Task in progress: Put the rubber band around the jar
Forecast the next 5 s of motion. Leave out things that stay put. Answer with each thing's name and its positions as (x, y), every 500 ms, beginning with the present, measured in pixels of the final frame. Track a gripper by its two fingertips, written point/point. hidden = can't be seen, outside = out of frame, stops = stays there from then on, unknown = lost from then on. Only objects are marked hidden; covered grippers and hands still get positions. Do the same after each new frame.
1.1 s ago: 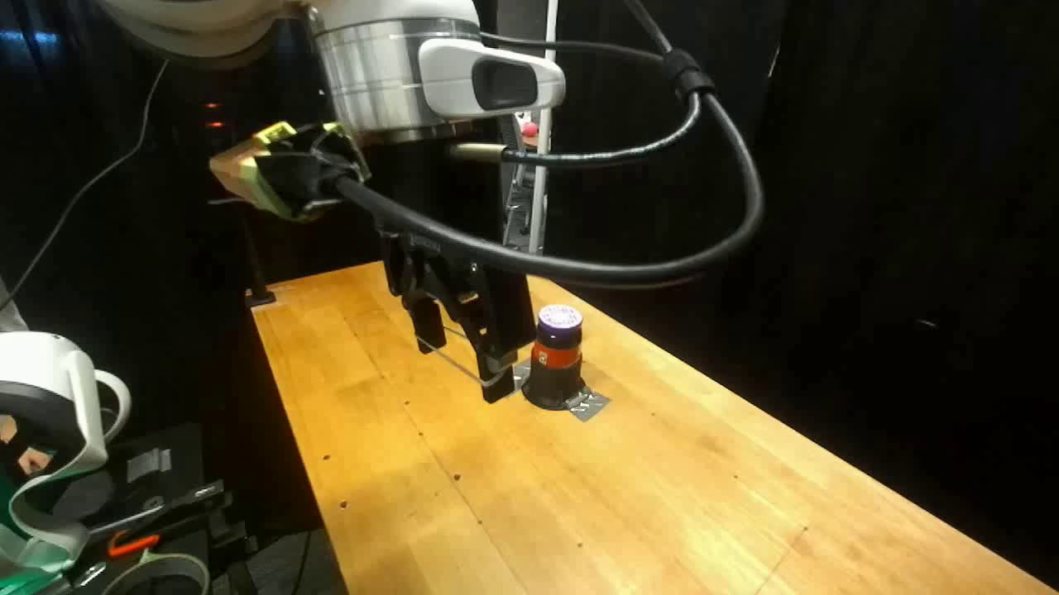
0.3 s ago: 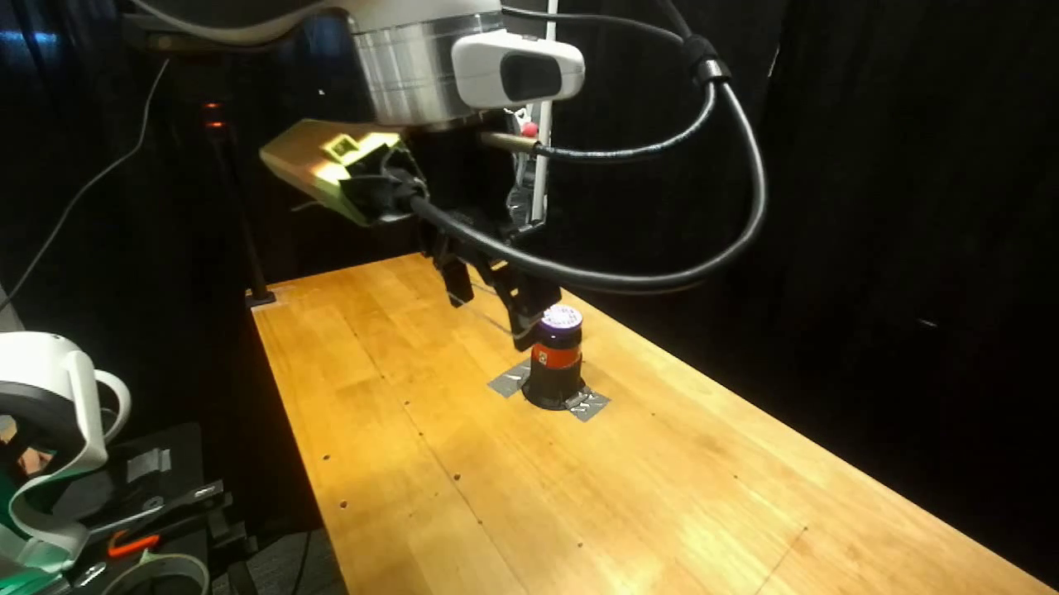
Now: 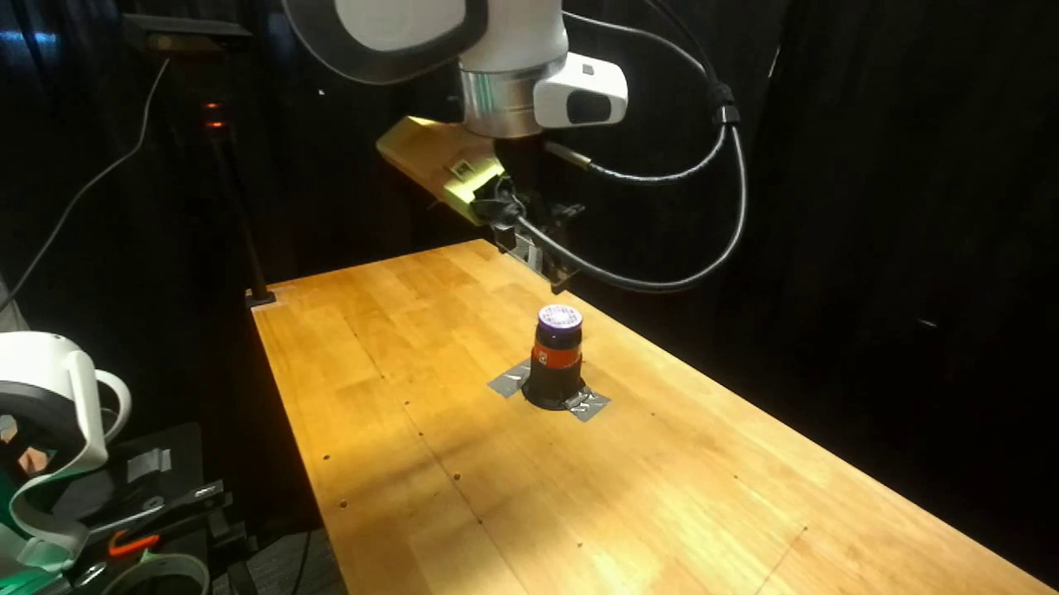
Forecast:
thin rubber band: (531, 264) (562, 279) (577, 317) (570, 320) (563, 322) (563, 325) (567, 327) (570, 330) (572, 332) (568, 338) (563, 345)
gripper: (561, 290)/(510, 253) (591, 299)/(548, 269) (599, 339)/(559, 308) (591, 344)/(552, 312) (580, 344)/(544, 311) (578, 349)/(544, 313) (584, 352)/(550, 316) (581, 358)/(549, 323) (596, 355)/(564, 319) (589, 361)/(558, 325) (575, 362)/(544, 325)

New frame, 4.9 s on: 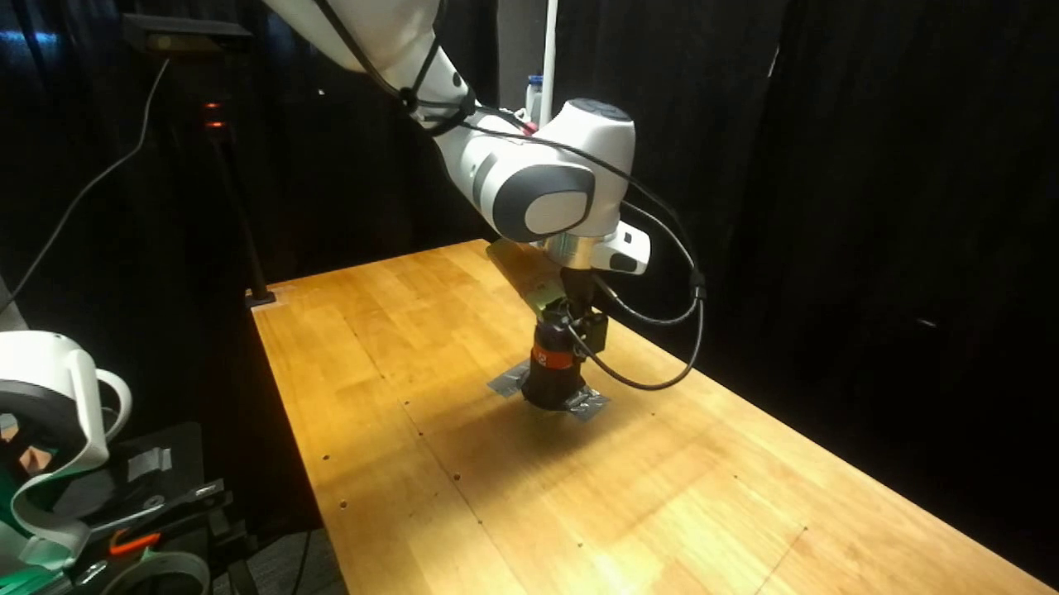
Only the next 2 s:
thin rubber band: (564, 344) (557, 351) (554, 362) stops
gripper: (577, 362)/(546, 325) (560, 366)/(531, 326) (552, 382)/(524, 341) (544, 369)/(533, 353) (550, 334)/(548, 331)

